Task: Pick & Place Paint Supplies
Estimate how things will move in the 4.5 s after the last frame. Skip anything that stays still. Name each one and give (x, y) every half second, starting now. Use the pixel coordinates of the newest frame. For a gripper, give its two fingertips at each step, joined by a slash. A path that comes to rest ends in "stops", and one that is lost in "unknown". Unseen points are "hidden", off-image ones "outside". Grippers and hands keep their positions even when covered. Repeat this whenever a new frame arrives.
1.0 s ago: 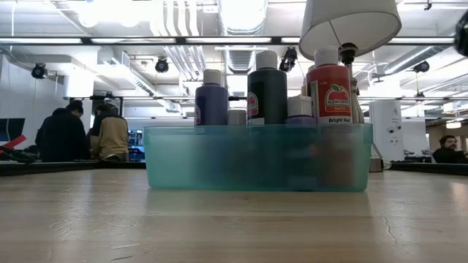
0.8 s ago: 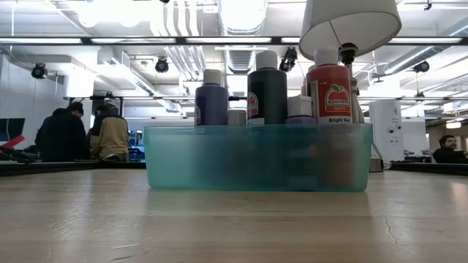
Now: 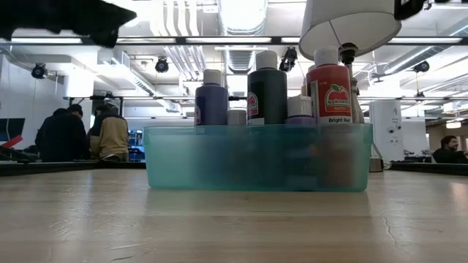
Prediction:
robot's left gripper: (139, 10)/(138, 10) (122, 48)/(122, 48) (115, 69)/(114, 69) (115, 80)/(114, 79) stops
robot's right gripper: outside (377, 34)/(376, 35) (369, 56)/(369, 56) (363, 88)/(362, 88) stops

